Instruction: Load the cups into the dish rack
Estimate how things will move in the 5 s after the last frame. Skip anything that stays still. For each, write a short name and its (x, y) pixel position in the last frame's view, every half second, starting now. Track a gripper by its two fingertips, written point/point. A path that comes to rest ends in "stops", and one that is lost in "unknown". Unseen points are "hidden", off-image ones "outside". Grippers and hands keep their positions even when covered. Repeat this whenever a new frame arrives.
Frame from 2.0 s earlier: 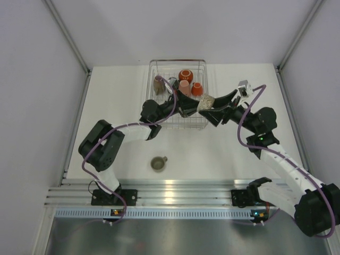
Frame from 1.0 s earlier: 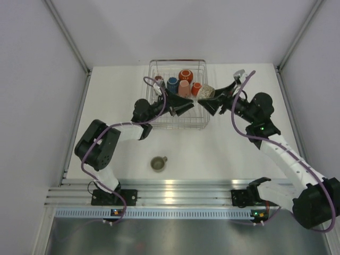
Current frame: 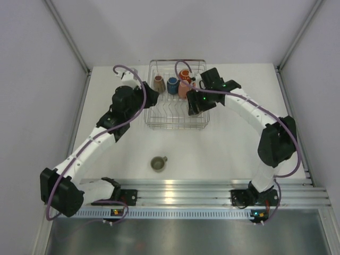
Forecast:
speckled beige cup: (195, 110) (193, 116) (193, 118) stops
olive-grey mug: (158, 164) (158, 164) (158, 164) (158, 164) (158, 164) (158, 164) (158, 164) (158, 164) (158, 164) (156, 163) (161, 148)
robot's left gripper: (151, 94)/(158, 93) (149, 96)/(156, 95) (146, 97)/(153, 96) (145, 97)/(153, 96) (144, 97)/(153, 96) (138, 104)/(147, 104) (135, 131)/(143, 130) (142, 156)/(151, 155) (144, 162)/(152, 160) (146, 164)/(150, 163) (149, 157)/(150, 157)
robot's right gripper: (190, 114)/(201, 110) (188, 121)/(198, 116) (188, 123)/(198, 118) (188, 123)/(199, 118) (188, 124)/(200, 117) (189, 108)/(202, 101) (194, 105)/(210, 97) (198, 109)/(214, 102) (197, 109)/(212, 103) stops

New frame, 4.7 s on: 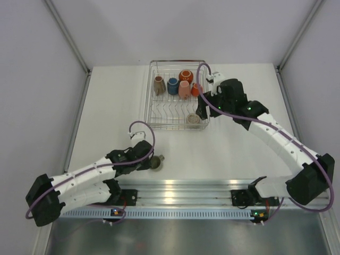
olive-grey mug: (156, 163) (165, 139) (174, 115) (180, 100) (182, 101) (184, 103) (184, 102) (187, 101) (188, 91) (181, 97) (177, 114)
robot's left gripper: (149, 163)/(149, 163) (151, 146)/(152, 146) (160, 112)/(160, 112) (178, 98)/(178, 98) (183, 102)/(182, 102) (185, 104)/(185, 103) (185, 103)/(185, 103) (184, 106)/(182, 103) (156, 90)/(162, 89) (133, 106)/(142, 104) (133, 108)/(142, 106)
robot's right gripper: (197, 112)/(212, 106) (203, 109)/(218, 104) (207, 105)/(219, 99) (196, 108)/(201, 94) (186, 112)/(189, 96) (180, 111)/(183, 97) (180, 109)/(183, 97) (182, 108)/(187, 97) (188, 85)/(198, 77) (175, 109)/(185, 104) (173, 116)/(182, 110)

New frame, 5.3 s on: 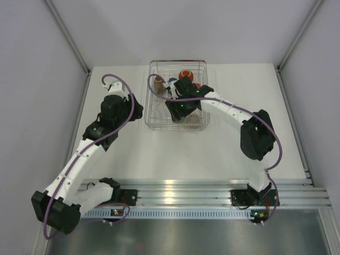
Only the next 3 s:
robot's right gripper: (174, 120)/(183, 114) (172, 123)/(181, 117) (172, 124)/(180, 117) (171, 124)/(181, 116) (169, 124)/(181, 115) (173, 102)/(188, 91) (233, 93)/(254, 95)

